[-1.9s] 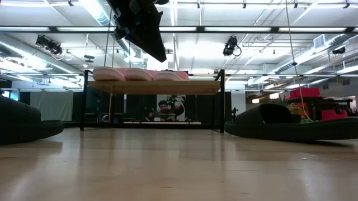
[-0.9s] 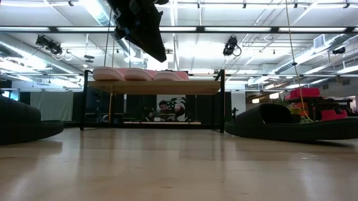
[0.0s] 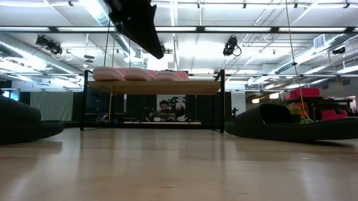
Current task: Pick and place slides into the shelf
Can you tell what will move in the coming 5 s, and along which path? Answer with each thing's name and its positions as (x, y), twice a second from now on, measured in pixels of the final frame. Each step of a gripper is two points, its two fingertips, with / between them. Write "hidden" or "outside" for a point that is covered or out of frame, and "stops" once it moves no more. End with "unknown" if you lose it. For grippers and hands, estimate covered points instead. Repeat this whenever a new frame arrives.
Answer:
pink slide sandal: hidden hidden (214, 26) (206, 52) (202, 68) (205, 69) (207, 70) stops
wooden shelf with black frame: (153, 97) (153, 97) (153, 97) (153, 97) (156, 97) (160, 98) stops
robot's left gripper: (162, 56)/(162, 56) (156, 38)/(156, 38) (155, 21)/(155, 21) (148, 27)/(148, 27) (142, 31)/(142, 31) stops
robot's right gripper: outside outside (209, 26)/(209, 25) (200, 55)/(200, 55) (208, 68)/(208, 68) (209, 66)/(209, 66) (211, 66)/(212, 65) (209, 69)/(209, 69) (203, 76)/(204, 74) (206, 70)/(207, 69) (207, 67)/(209, 66)

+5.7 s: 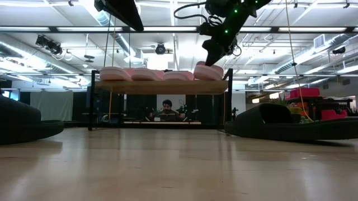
black slide sandal: (291, 124) (291, 124) (291, 124) (291, 124) (291, 124) (291, 124) (291, 124) (291, 124) (289, 124) (277, 101) (238, 86)
robot's left gripper: (142, 30)/(143, 30) (142, 30)/(143, 30) (142, 31)/(142, 30) (142, 31)/(142, 31) (142, 31)/(143, 31) (128, 33)/(128, 32) (121, 23)/(121, 22) (124, 22)/(124, 20) (128, 16)/(128, 14) (128, 15)/(128, 15) (137, 12)/(138, 11)
robot's right gripper: (205, 68)/(208, 67) (203, 76)/(206, 75) (205, 89)/(207, 88) (202, 75)/(205, 77) (208, 43)/(211, 47) (280, 30)/(270, 40) (314, 93)/(302, 87) (277, 98)/(270, 92) (276, 110)/(269, 104) (264, 110)/(263, 110) (222, 74)/(222, 74)

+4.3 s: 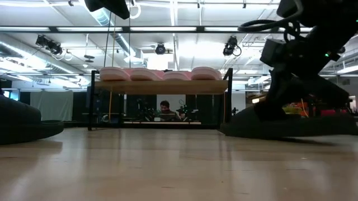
black slide sandal: (286, 123) (262, 69) (202, 111) (200, 116) (198, 121) (198, 122) (197, 102) (197, 96) (198, 106) (204, 115) (201, 118)
robot's left gripper: (128, 16)/(127, 15) (129, 15)/(129, 13) (144, 9)/(145, 8) (137, 2)/(137, 1) outside outside (108, 12)/(107, 10) (109, 21)/(109, 20) (170, 39)/(170, 39) (210, 93)/(210, 93) (216, 103)/(216, 103)
robot's right gripper: (268, 110)/(265, 108) (239, 74)/(239, 74) (200, 101)/(200, 100) (196, 105)/(197, 104) (197, 108)/(198, 106) (198, 108)/(200, 106) (200, 98)/(200, 97) (200, 87)/(201, 86) (205, 97)/(205, 97) (206, 104)/(206, 103) (206, 107)/(207, 107)

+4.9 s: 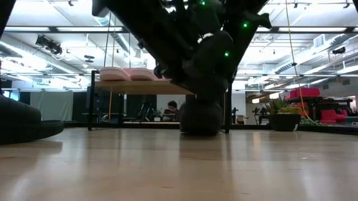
black slide sandal: (201, 117) (202, 122) (199, 123) (198, 123) (198, 123) (199, 123) (200, 123) (200, 123) (200, 123) (194, 122) (189, 122)
robot's left gripper: (216, 98)/(216, 98) (216, 112)/(216, 112) (216, 110)/(217, 111) (217, 108)/(217, 108) (217, 65)/(217, 65) (204, 83)/(204, 83) (199, 90)/(199, 90) (195, 90)/(195, 90) (221, 127)/(221, 127) (211, 129)/(211, 129) (202, 127)/(202, 127)
robot's right gripper: (203, 105)/(204, 105) (205, 111)/(207, 109) (205, 104)/(207, 102) (215, 48)/(216, 51) (242, 106)/(243, 106) (234, 130)/(234, 130) (221, 133)/(221, 133) (224, 109)/(224, 109) (223, 99)/(223, 99) stops

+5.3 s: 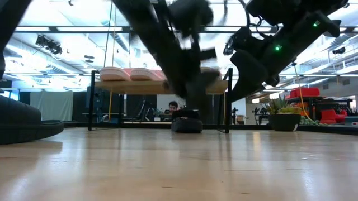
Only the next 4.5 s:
black slide sandal: (22, 123) (22, 123) (22, 123) (47, 112) (87, 95) (129, 105) (152, 119) (165, 122) stops
robot's left gripper: (209, 112)/(209, 112) (81, 46)/(80, 45) outside outside (65, 85)/(65, 86) (143, 101)/(143, 102) (151, 116)/(152, 118) (150, 113)/(154, 121) (168, 90)/(178, 95) (199, 108)/(200, 108)

